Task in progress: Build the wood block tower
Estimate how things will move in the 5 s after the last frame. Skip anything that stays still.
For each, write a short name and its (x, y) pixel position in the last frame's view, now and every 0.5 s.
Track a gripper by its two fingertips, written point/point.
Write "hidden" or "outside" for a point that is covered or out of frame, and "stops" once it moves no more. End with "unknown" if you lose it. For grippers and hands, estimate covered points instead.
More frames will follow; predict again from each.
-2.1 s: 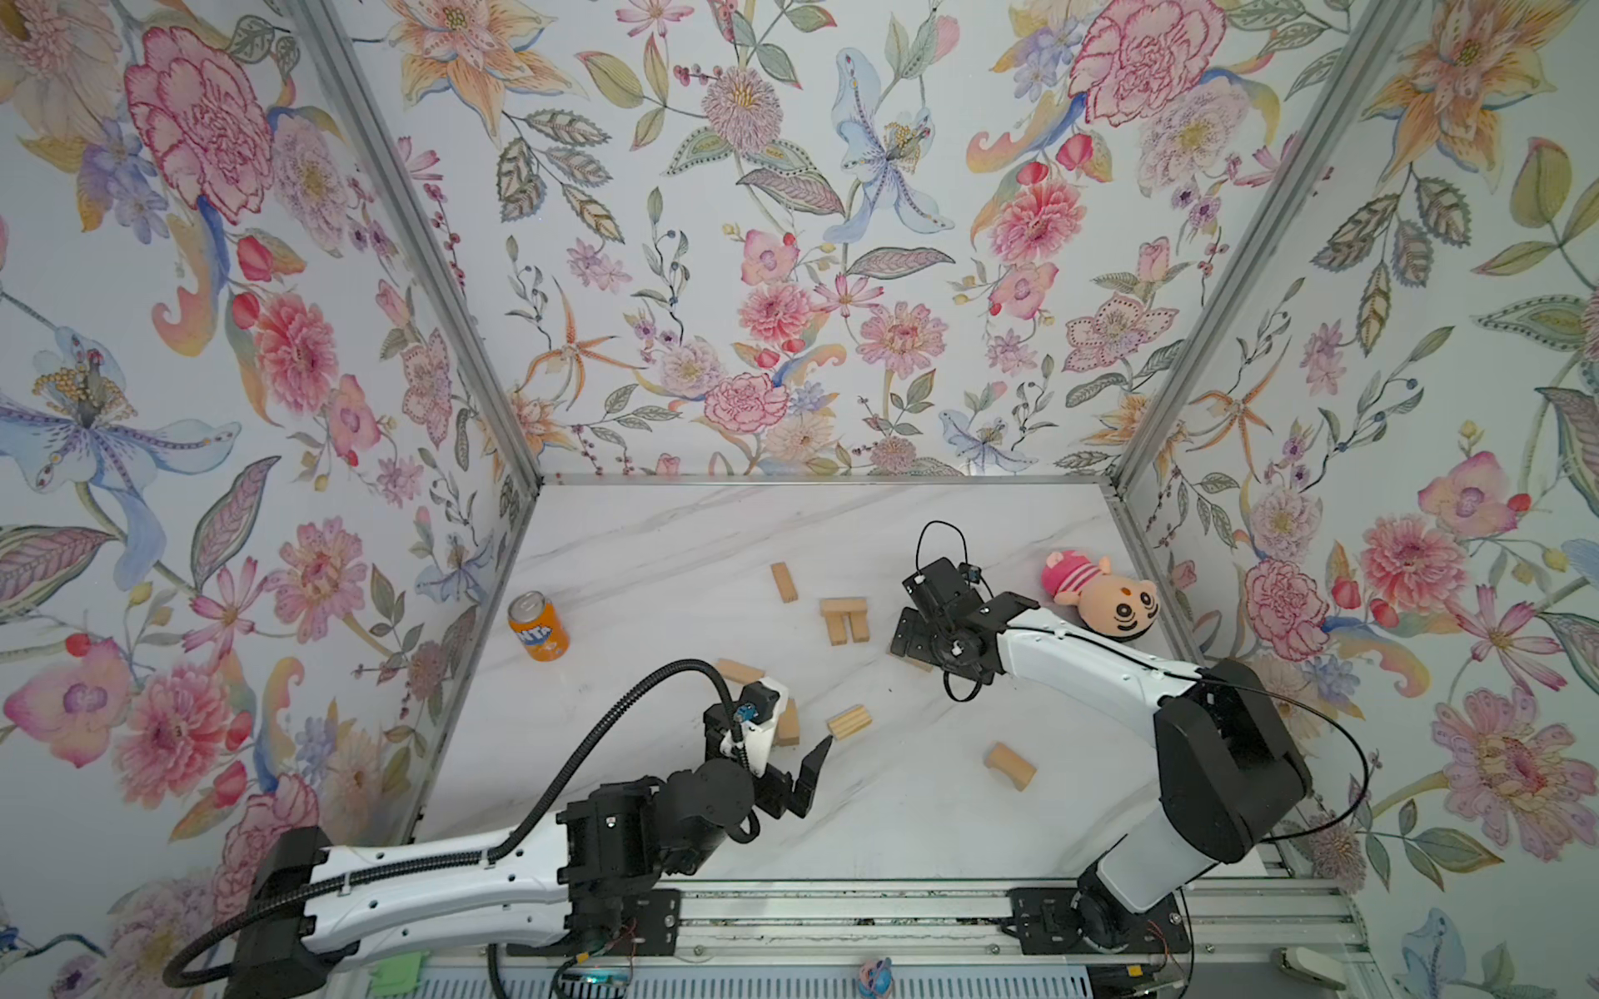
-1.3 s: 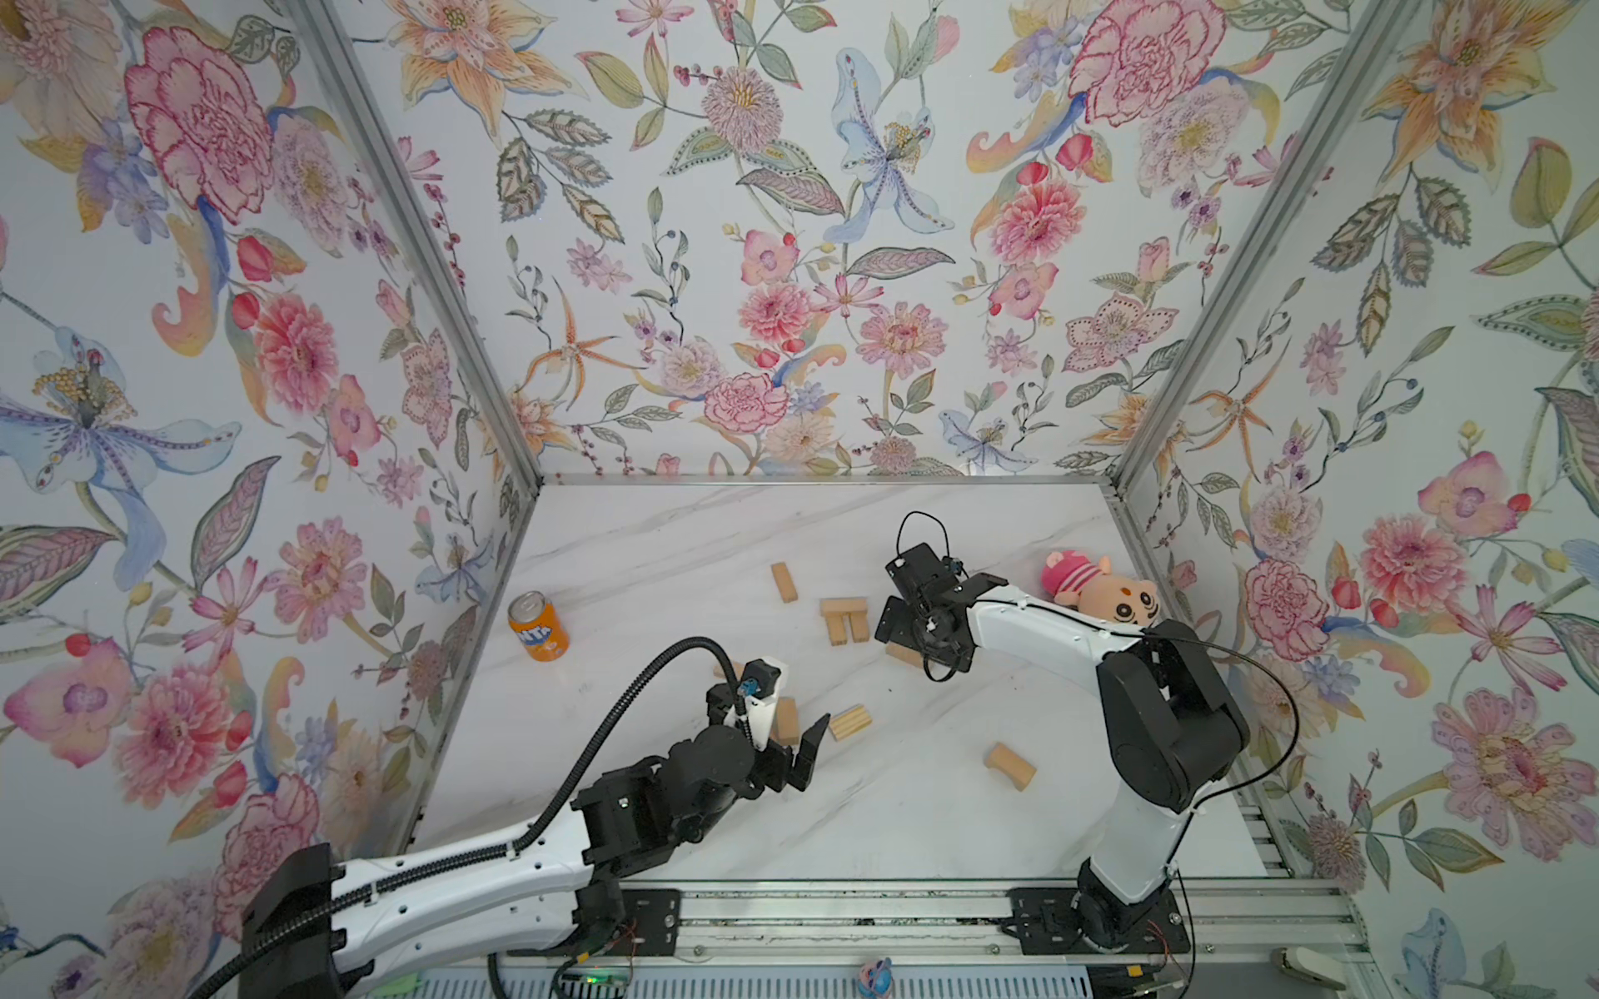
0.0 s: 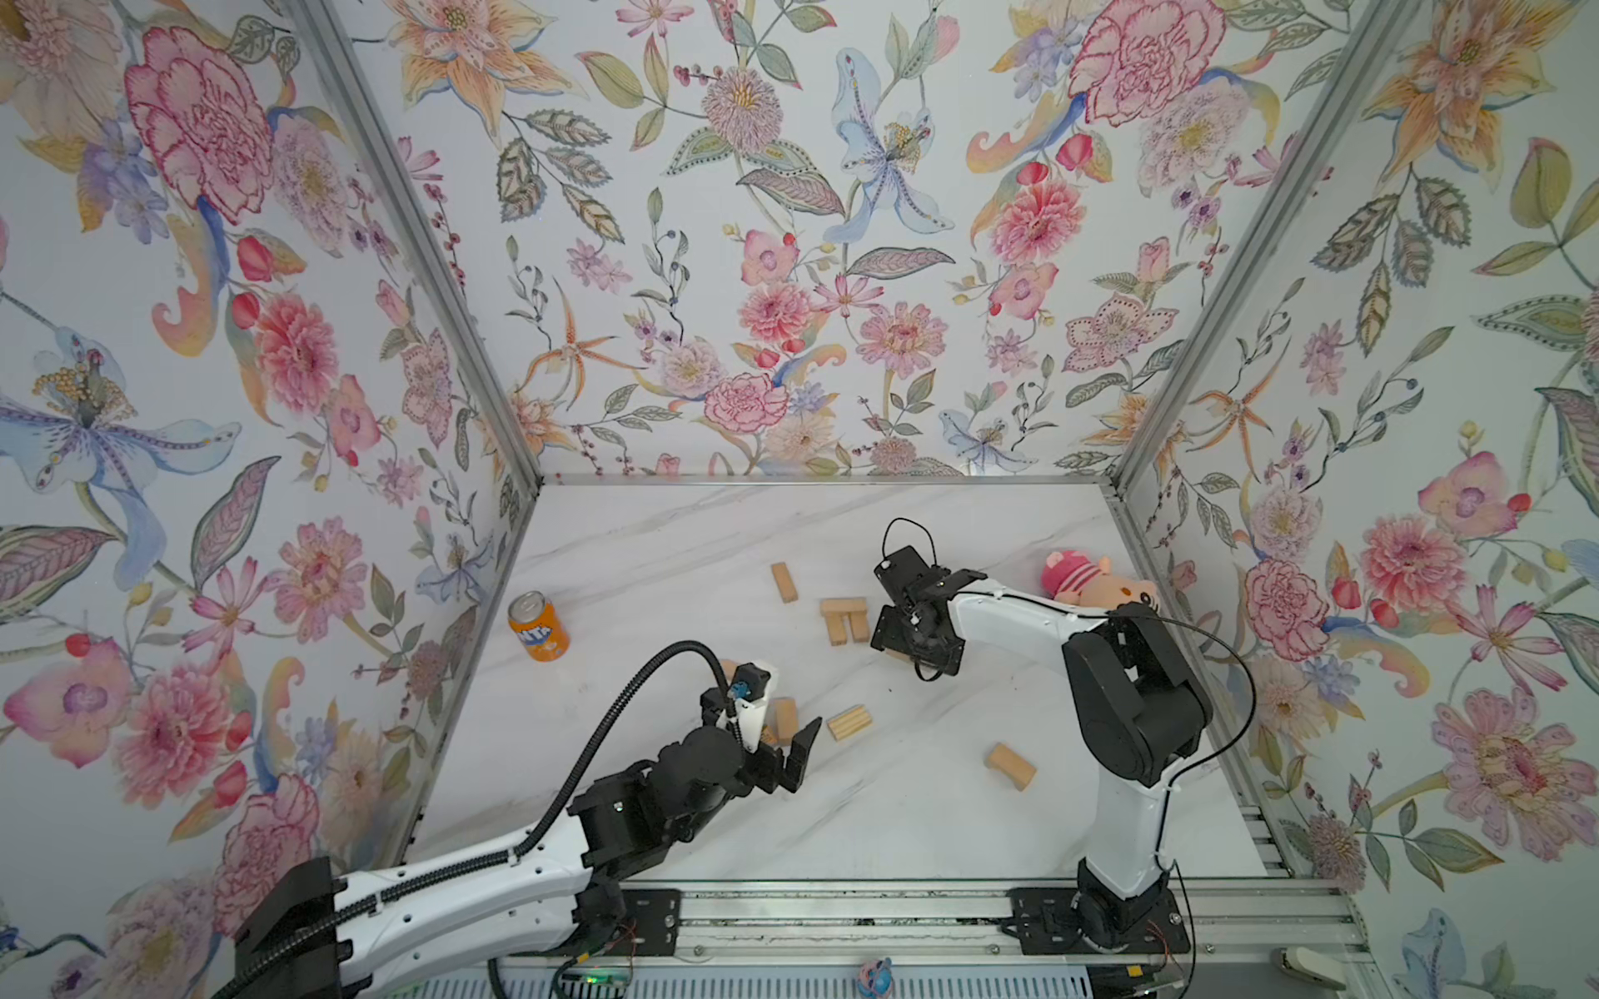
robot's left gripper: (757, 685)/(819, 721) (751, 688)/(812, 722) (748, 684)/(809, 718) (747, 685)/(809, 718) (746, 685)/(807, 718) (731, 687)/(795, 717) stops
robot's right gripper: (885, 642)/(936, 660) (889, 646)/(938, 662) (889, 646)/(935, 659) (889, 646)/(934, 656) (888, 643)/(934, 648) (836, 620)/(881, 619) (831, 627)/(875, 624) stops

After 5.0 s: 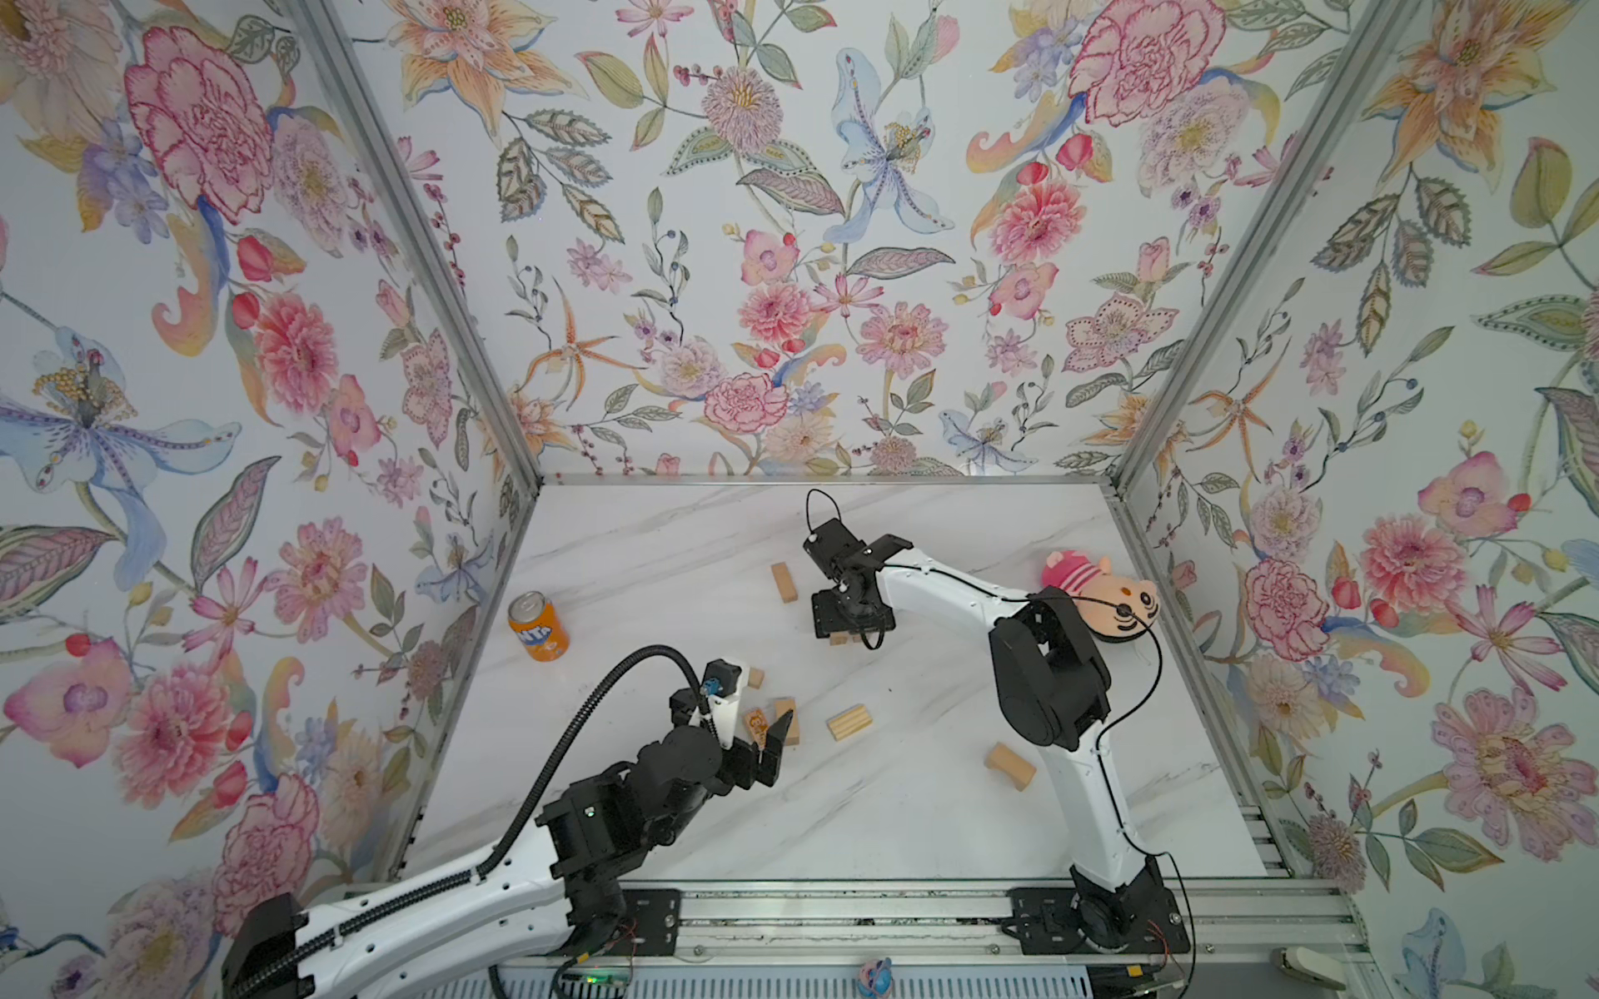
robot's left gripper: (725, 684)/(790, 713) (725, 685)/(790, 714) (727, 677)/(794, 705) (732, 695)/(797, 716) (732, 718)/(796, 734) (732, 722)/(798, 735) (704, 684)/(770, 683) (727, 625)/(788, 624) (727, 572)/(782, 569) (725, 564)/(773, 561) (726, 558)/(772, 556)
robot's right gripper: (824, 628)/(868, 623) (819, 629)/(875, 622) (829, 602)/(890, 594) (867, 650)/(929, 639) (889, 676)/(952, 666) (888, 681)/(951, 670) (890, 668)/(952, 658) (900, 646)/(962, 640) (903, 616)/(965, 613) stops

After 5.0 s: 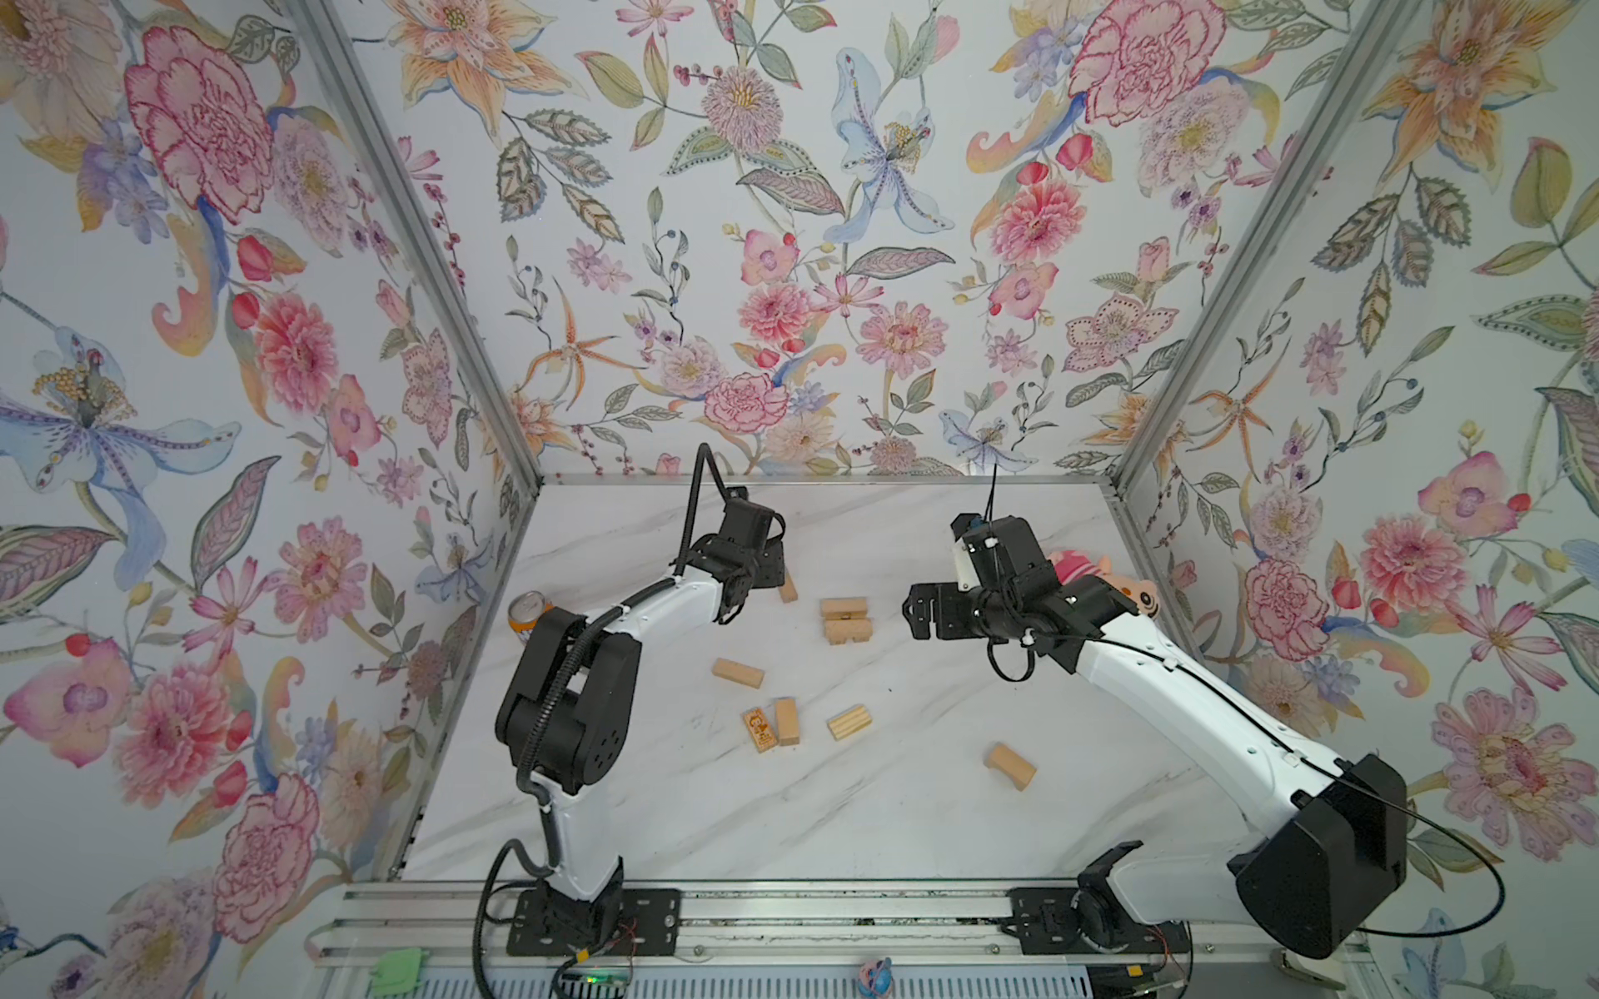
robot's left gripper: (726, 558)/(772, 556) (731, 545)/(777, 542) (738, 560)/(780, 557) (758, 569)/(797, 565) (760, 575)/(794, 571) (765, 576)/(788, 574) (768, 581)/(782, 579) (772, 581)/(787, 580) (810, 581)/(826, 581) (826, 603)/(842, 602) (827, 609)/(844, 607)
robot's right gripper: (905, 609)/(967, 606) (913, 604)/(976, 602) (915, 608)/(977, 606) (925, 613)/(986, 613) (939, 615)/(1000, 616) (940, 616)/(1001, 617) (940, 619)/(1001, 620) (942, 618)/(1003, 620) (952, 627)/(1013, 629) (960, 634)/(1021, 636) (961, 643)/(1022, 644)

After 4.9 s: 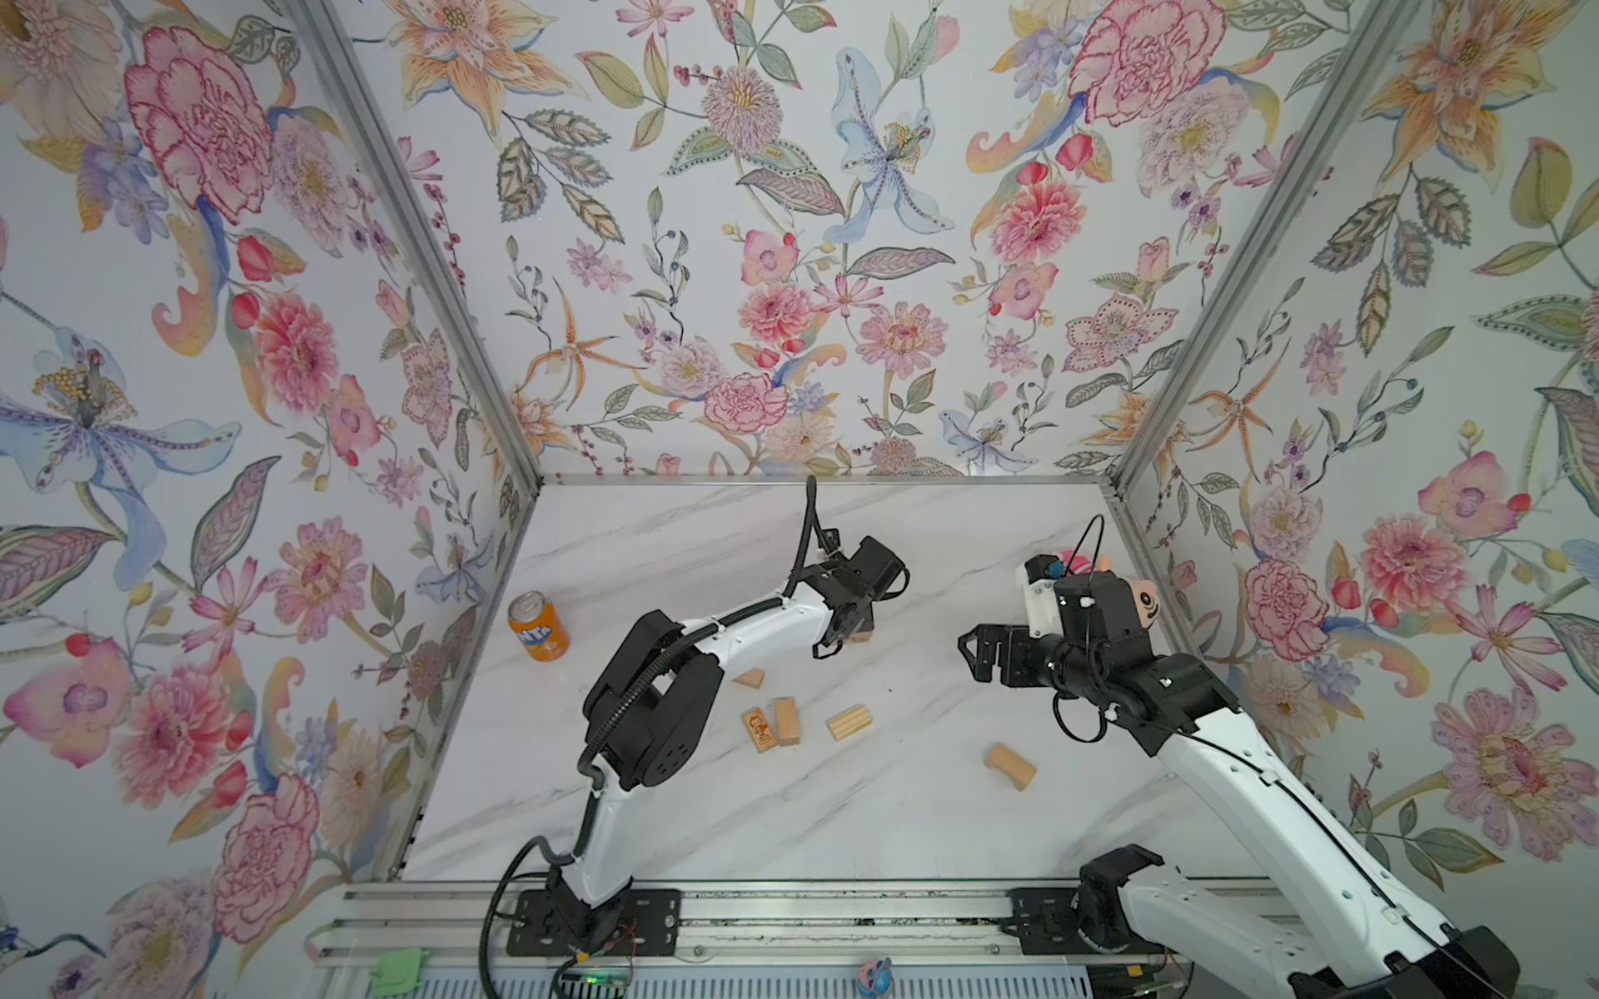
robot's left gripper: (826, 609)/(842, 608) (833, 604)/(849, 603) (832, 608)/(847, 607) (830, 610)/(846, 609) (829, 608)/(845, 606) (827, 608)/(843, 607) (829, 605)/(845, 604) (828, 604)/(844, 603) (826, 606)/(844, 604) (822, 605)/(847, 604) (811, 566)/(845, 563)

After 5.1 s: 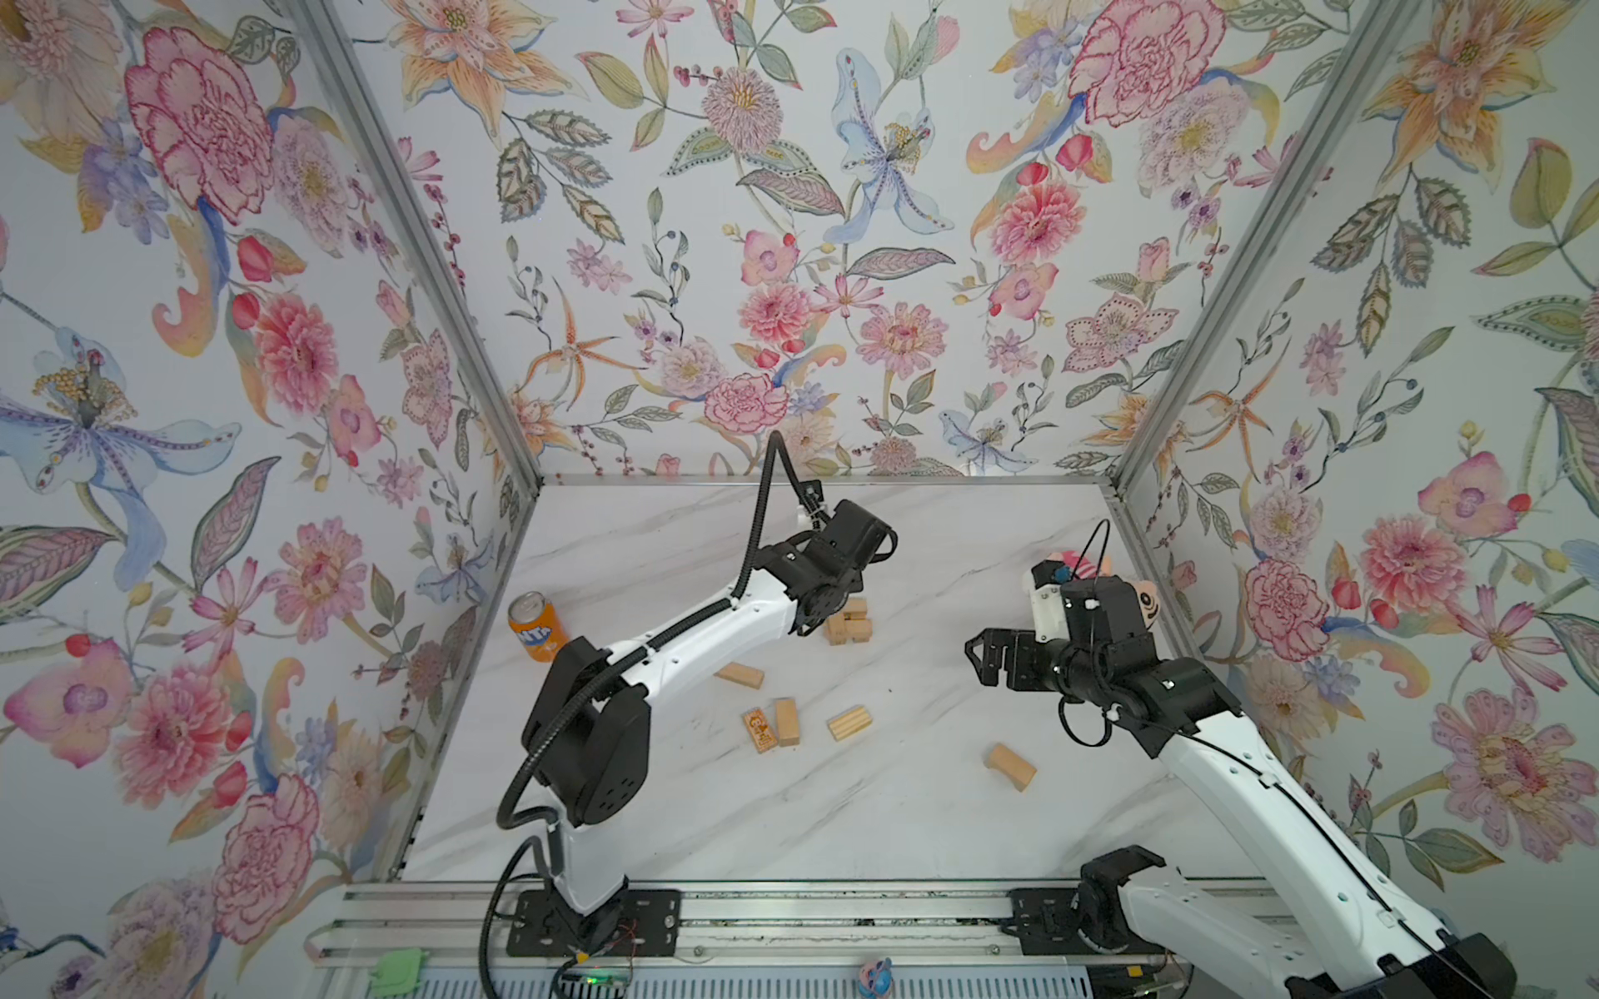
robot's left gripper: (801, 560)/(837, 555) (716, 628)/(767, 620) (650, 701)/(698, 681) (641, 702)/(686, 677) (638, 718)/(681, 691) (638, 720)/(681, 692) (637, 721)/(680, 693) (639, 720)/(682, 692) (644, 701)/(695, 677) (653, 686)/(707, 666) (743, 664)/(799, 661)
robot's right gripper: (967, 647)/(1029, 650) (921, 654)/(976, 648) (813, 657)/(850, 643) (755, 660)/(782, 646) (732, 671)/(758, 656) (726, 678)/(751, 662) (731, 676)/(750, 662) (738, 672)/(751, 664) (749, 657)/(762, 650) (771, 592)/(785, 586) (851, 591)/(865, 587)

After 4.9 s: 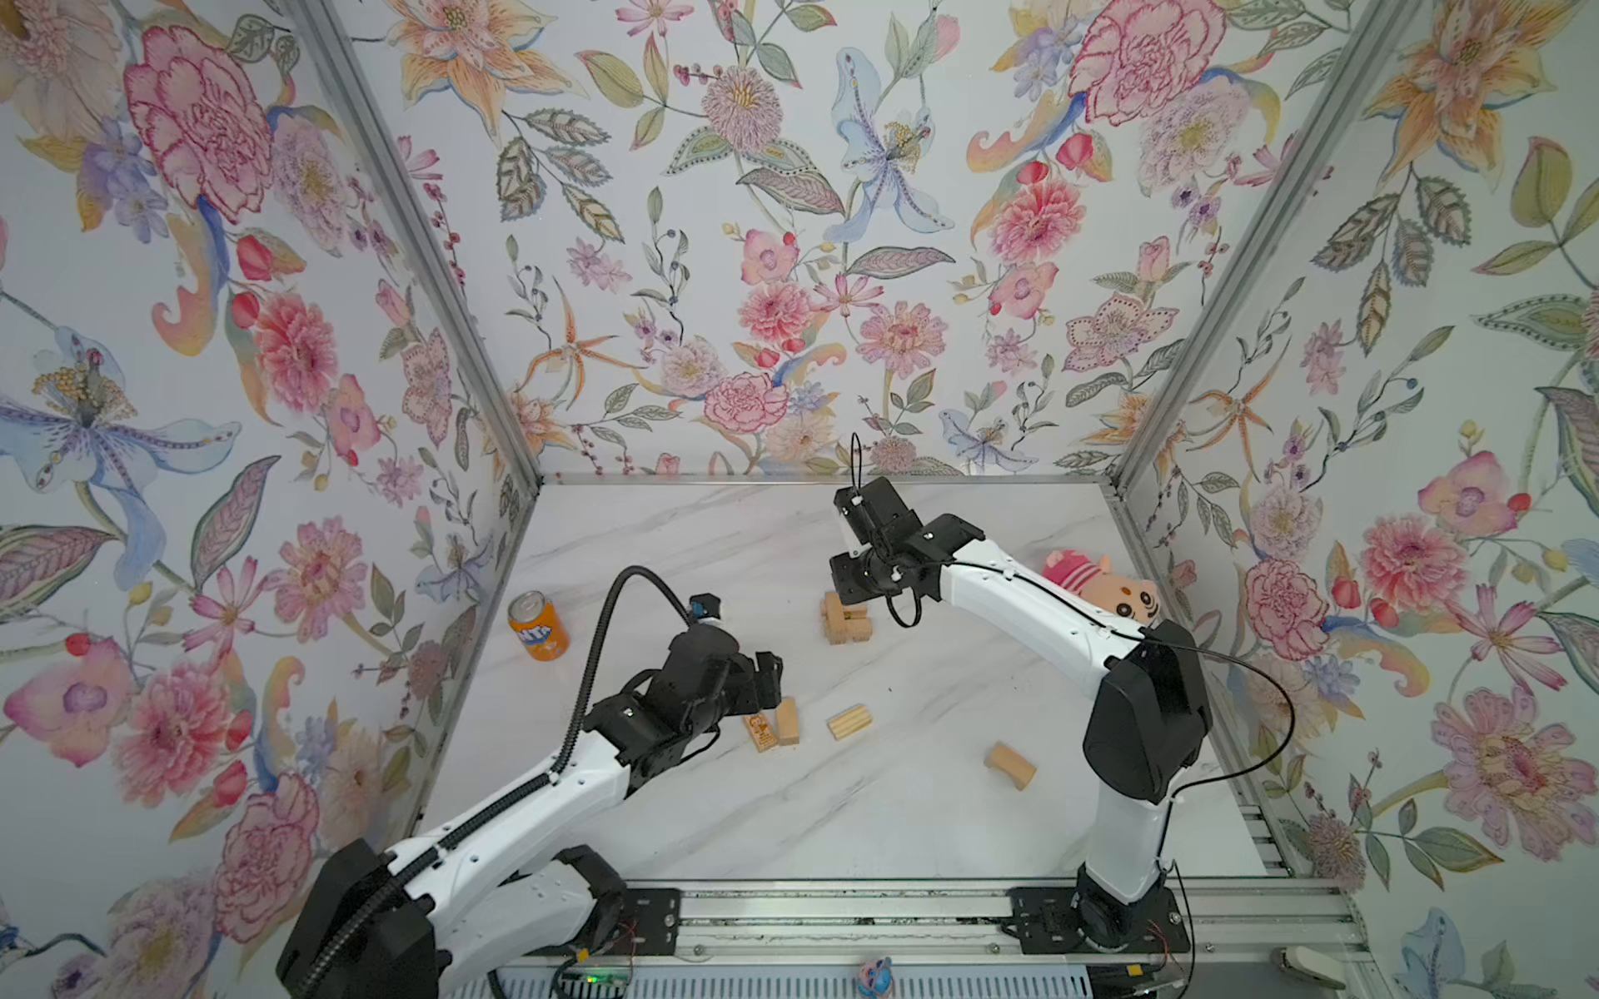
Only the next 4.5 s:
robot's left gripper: (725, 670)/(781, 664) (759, 647)/(816, 646) stops
robot's right gripper: (839, 582)/(853, 578) (873, 602)/(888, 600) (864, 609)/(878, 608) (855, 609)/(869, 608) (853, 614)/(867, 613) (850, 614)/(864, 612) stops

